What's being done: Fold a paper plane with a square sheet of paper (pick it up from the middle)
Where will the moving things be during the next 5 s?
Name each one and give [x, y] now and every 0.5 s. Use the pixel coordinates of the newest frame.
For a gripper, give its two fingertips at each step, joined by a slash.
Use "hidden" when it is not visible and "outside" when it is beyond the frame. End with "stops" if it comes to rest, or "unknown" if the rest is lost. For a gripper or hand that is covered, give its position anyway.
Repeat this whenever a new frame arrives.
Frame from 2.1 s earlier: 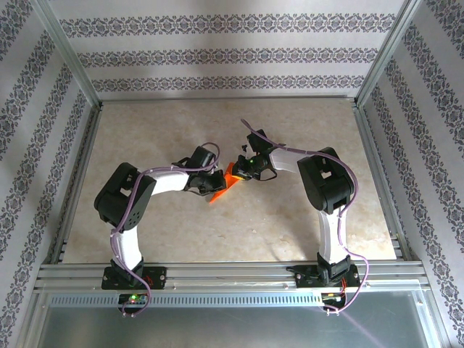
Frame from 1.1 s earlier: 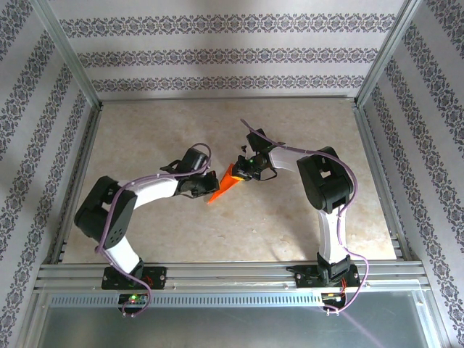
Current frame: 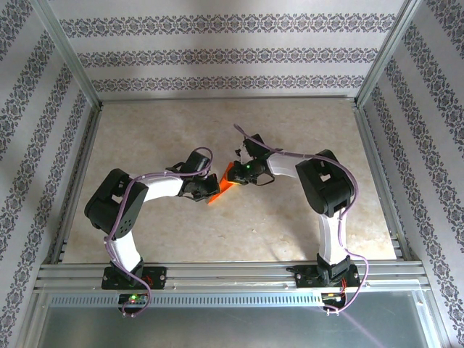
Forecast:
orange paper plane: [230, 178] [230, 178] [230, 178] [230, 178] [230, 179] [231, 179] [231, 179] [231, 179] [223, 175] [211, 170] [209, 172]
robot's left gripper: [218, 192]/[218, 192] [218, 192]/[218, 192] [211, 175]/[218, 172] [171, 181]/[190, 171] [164, 182]/[186, 174] [163, 183]/[185, 174] [163, 183]/[186, 174] [163, 184]/[185, 175] [164, 185]/[186, 176] [159, 178]/[181, 167] [170, 180]/[185, 169]
robot's right gripper: [229, 180]/[230, 181] [251, 168]/[253, 168] [249, 160]/[255, 162] [229, 175]/[242, 178] [225, 175]/[238, 178] [227, 176]/[240, 180] [227, 179]/[238, 182] [229, 178]/[236, 180] [231, 175]/[232, 176] [219, 163]/[219, 164] [213, 169]/[214, 170]

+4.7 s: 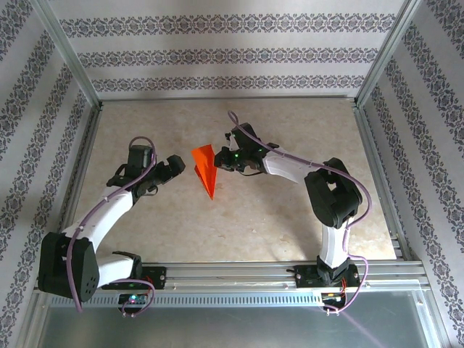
orange paper plane: [206, 167] [211, 176] [213, 179] [214, 179] [215, 177] [216, 176] [216, 176] [215, 177] stops
robot's left gripper: [161, 177]/[181, 165] [177, 186]/[189, 175] [195, 188]/[203, 180] [205, 180]/[208, 176] [206, 177]/[207, 176] [204, 178]/[204, 178] stops
robot's right gripper: [215, 164]/[215, 164] [218, 175]/[218, 176] [221, 176]/[222, 176] [221, 177]/[222, 178] [221, 177]/[224, 179] [227, 177]/[228, 178] [228, 176]/[230, 178] [228, 174]/[230, 175] [225, 171]/[230, 173] [223, 170]/[228, 173] [222, 174]/[222, 175]

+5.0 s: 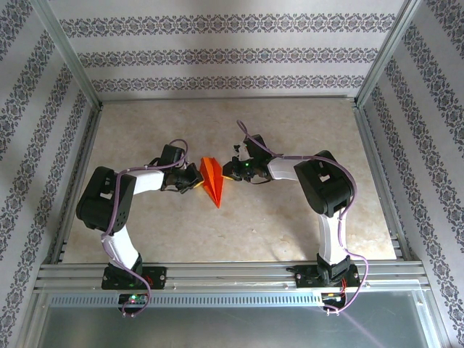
orange paper plane: [212, 178] [213, 178] [214, 178] [214, 178] [215, 178] [215, 178] [215, 178] [215, 178] [216, 178] [214, 166] [212, 151]
robot's left gripper: [203, 181]/[203, 181] [201, 178]/[207, 174] [208, 184]/[214, 180] [212, 187]/[220, 184] [211, 191]/[223, 188] [211, 191]/[225, 188] [211, 189]/[220, 187] [213, 187]/[219, 186] [215, 188]/[218, 187] [211, 180]/[212, 180] [208, 155]/[208, 155]
robot's right gripper: [222, 174]/[222, 175] [224, 176]/[224, 176] [224, 176]/[225, 176] [224, 176]/[224, 176] [223, 173]/[223, 173] [223, 173]/[223, 173] [223, 173]/[223, 173] [223, 173]/[223, 173] [222, 173]/[224, 174] [232, 160]/[243, 164] [252, 155]/[272, 158]

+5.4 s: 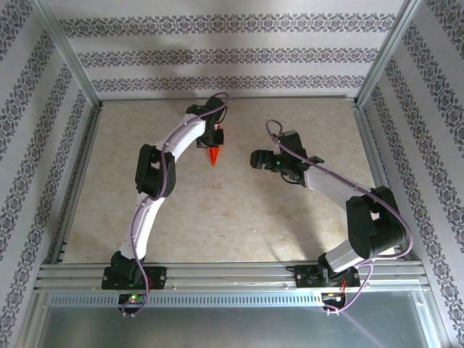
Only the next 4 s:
robot's left gripper: [212, 147]/[213, 147] [210, 151]/[215, 151] [210, 151]/[217, 151] [209, 152]/[218, 152] [210, 151]/[219, 151] [209, 137]/[220, 135] [155, 137]/[181, 131] [110, 182]/[135, 172] [122, 172]/[148, 167]
robot's right gripper: [254, 159]/[274, 161] [251, 164]/[270, 166] [250, 164]/[269, 167] [249, 165]/[269, 168] [248, 164]/[268, 168] [248, 164]/[269, 167] [278, 136]/[304, 140] [309, 156]/[335, 161] [302, 158]/[328, 159]

